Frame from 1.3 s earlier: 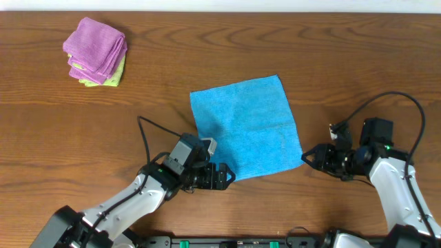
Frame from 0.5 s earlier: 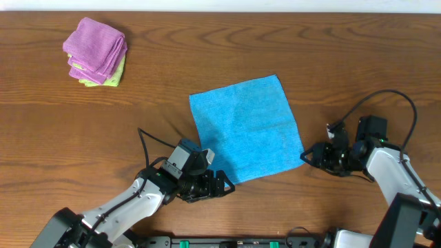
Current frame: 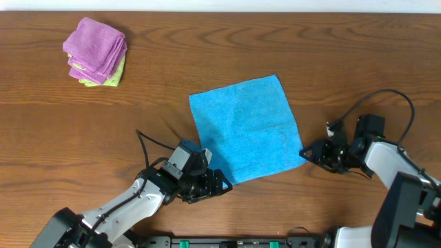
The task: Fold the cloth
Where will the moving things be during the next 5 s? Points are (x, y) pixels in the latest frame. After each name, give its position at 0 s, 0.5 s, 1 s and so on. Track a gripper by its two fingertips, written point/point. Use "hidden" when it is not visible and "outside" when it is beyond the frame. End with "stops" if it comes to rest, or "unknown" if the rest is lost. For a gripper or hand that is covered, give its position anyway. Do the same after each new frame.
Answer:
blue cloth: (246, 130) (246, 130) (246, 130) (245, 130) (243, 132) (240, 134) (238, 127) (235, 113) (238, 107) (232, 101) (233, 104)
robot's left gripper: (211, 193)/(230, 188) (211, 193)/(229, 187) (211, 191)/(225, 186) (215, 187)/(229, 182) (218, 186)/(219, 186) (206, 186)/(206, 186) (198, 165)/(199, 165) (188, 128)/(188, 128) (194, 103)/(195, 103) (187, 85)/(187, 85) (188, 102)/(188, 102)
robot's right gripper: (301, 153)/(310, 158) (298, 152)/(305, 157) (295, 153)/(299, 156) (295, 153)/(299, 157) (298, 158)/(298, 158) (299, 156)/(299, 156) (290, 143)/(290, 143) (282, 120)/(282, 120) (283, 86)/(283, 86) (277, 75)/(277, 75) (277, 93)/(277, 93)

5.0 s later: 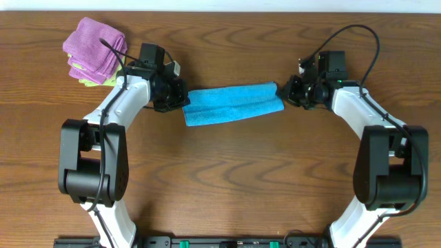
robot's left gripper: (188, 102)/(188, 102) (187, 109)/(187, 109) (185, 116)/(202, 111) (182, 101)/(199, 99) (178, 101)/(198, 99) (176, 100)/(196, 98) (191, 103)/(192, 103) (191, 111)/(192, 111) stops
robot's right gripper: (277, 93)/(277, 93) (278, 99)/(278, 99) (277, 95)/(288, 101) (285, 77)/(285, 77) (269, 93)/(269, 93) (264, 113)/(264, 113) (264, 113)/(264, 113) (267, 113)/(270, 113) (296, 102)/(311, 110) (273, 106)/(284, 114) (264, 114)/(264, 114)

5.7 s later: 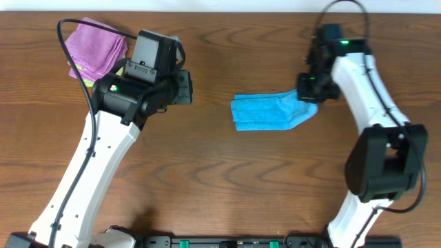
blue cloth: (272, 111) (256, 113) (254, 112) (252, 111) (252, 111) (252, 111) (252, 111) (251, 116) (231, 89) (111, 14) (70, 25)
robot's left gripper: (180, 86)/(181, 86) (177, 95)/(178, 95) (177, 95)/(178, 95) (165, 87)/(170, 87) (186, 112)/(200, 109) (217, 119)/(241, 115) (225, 120)/(247, 113) (235, 125)/(243, 122) (223, 92)/(223, 91) (105, 21)/(106, 21) (72, 30)/(72, 30)
robot's right gripper: (303, 99)/(303, 99) (259, 108)/(259, 108) (247, 110)/(247, 110) (227, 116)/(241, 113) (252, 99)/(252, 99) (281, 91)/(281, 91) (275, 100)/(275, 100) (265, 103)/(265, 103) (275, 107)/(275, 107) (279, 96)/(279, 96) (275, 99)/(275, 99)

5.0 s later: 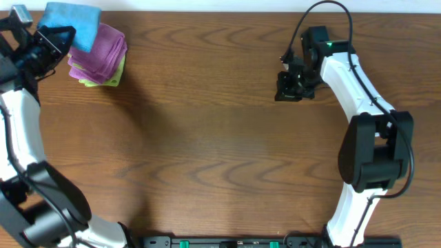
blue cloth: (70, 25) (78, 28) (84, 27) (90, 36) (93, 42) stops
robot's left gripper: (72, 30)/(72, 30) (74, 24)/(74, 24) (86, 31)/(86, 31) (89, 47)/(94, 36) (86, 63)/(93, 43) (63, 66)/(69, 44) (43, 72)/(66, 52) (98, 126)/(137, 127) (112, 183)/(151, 186) (113, 187)/(151, 187) (101, 176)/(142, 179)
robot's right gripper: (275, 99)/(275, 99) (268, 105)/(268, 105) (266, 106)/(266, 106) (266, 106)/(266, 106) (263, 108)/(263, 108) (259, 110)/(259, 110) (280, 92)/(280, 92) (327, 137)/(327, 137) (332, 196)/(348, 190) (319, 199)/(361, 186) (319, 199)/(361, 186)

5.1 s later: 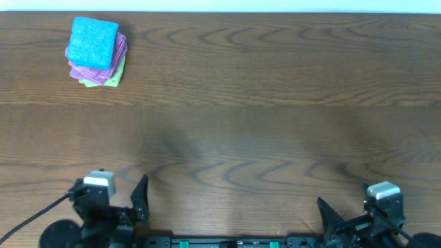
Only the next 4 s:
robot's left gripper: (105, 170)/(146, 175) (125, 157)/(159, 164) (129, 157)/(162, 163) stops
robot's right gripper: (319, 199)/(361, 186) (319, 199)/(361, 186) (319, 199)/(361, 186) (319, 199)/(361, 186) (326, 180)/(372, 171) (314, 171)/(353, 169) (306, 177)/(341, 174) stops

